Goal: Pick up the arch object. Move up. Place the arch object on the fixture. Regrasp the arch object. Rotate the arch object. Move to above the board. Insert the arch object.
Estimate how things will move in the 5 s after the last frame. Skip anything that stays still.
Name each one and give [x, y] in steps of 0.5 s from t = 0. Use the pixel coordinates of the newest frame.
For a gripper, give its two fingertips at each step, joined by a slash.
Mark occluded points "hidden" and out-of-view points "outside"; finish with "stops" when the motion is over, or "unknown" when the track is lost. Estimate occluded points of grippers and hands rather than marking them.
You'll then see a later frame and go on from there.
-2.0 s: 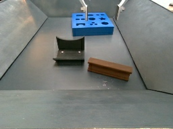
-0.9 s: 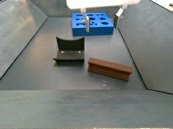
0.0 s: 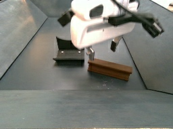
brown arch block: [110, 69] [110, 69] [110, 69] [111, 70] [112, 70] [113, 69] [114, 63] [116, 56] [118, 48] [120, 38] [119, 26]
gripper: [93, 58]/[111, 51] [93, 69]/[107, 59] [94, 73]/[107, 62] [97, 72]/[103, 67] [97, 72]/[103, 67] [99, 71]/[105, 66] [99, 64]/[105, 59] [99, 58]/[106, 53] [100, 50]/[107, 45] [102, 41]/[109, 36] [100, 28]/[108, 24]

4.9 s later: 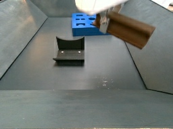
brown arch block: [124, 28] [99, 19] [81, 19] [77, 17] [73, 16] [70, 15] [71, 15] [71, 25] [71, 34] [71, 36] [71, 38]
gripper: [103, 31]/[110, 27] [87, 21]/[96, 19] [75, 19]/[85, 19] [70, 15]/[80, 16] [66, 10]/[75, 10] [66, 8]/[76, 8] [67, 7]/[76, 7] [67, 15]/[76, 15] [68, 30]/[76, 30] [61, 28]/[80, 28] [58, 11]/[80, 11]

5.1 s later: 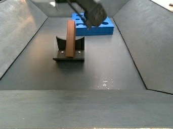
gripper: [58, 8]/[80, 8] outside outside outside outside outside outside outside [57, 6]/[80, 4] [59, 22]/[79, 20] [64, 32]/[76, 32]

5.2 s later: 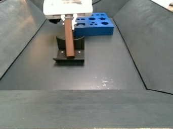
brown arch block: [69, 38] [79, 26] [94, 18] [111, 11] [113, 11] [110, 13] [108, 16] [107, 23] [106, 30] [105, 38] [104, 38]
gripper: [67, 31]/[75, 31] [74, 20]/[84, 20] [86, 3]/[97, 3] outside outside outside outside [105, 4]/[116, 4] [103, 21]/[113, 21] [101, 30]/[111, 30] [102, 30]/[111, 30]

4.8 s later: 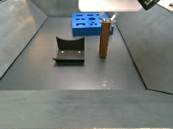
brown arch block: [105, 38] [104, 38] [104, 38] [104, 38] [104, 38] [104, 38] [104, 38] [104, 38] [104, 38] [104, 37] [104, 23]
gripper: [102, 30]/[111, 30] [98, 30]/[115, 30] [96, 19]/[119, 19] [98, 12]/[121, 14] [99, 11]/[121, 15] [101, 10]/[119, 16] [104, 10]/[116, 17] [107, 10]/[112, 17] [106, 19]/[110, 27] [106, 29]/[107, 33] [106, 14]/[109, 18]

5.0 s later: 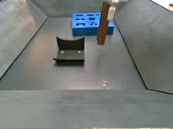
brown arch block: [104, 23] [106, 8] [106, 3] hidden hidden hidden hidden hidden hidden hidden [80, 1]
gripper: [106, 14]/[109, 18] outside outside outside outside outside outside outside outside outside outside

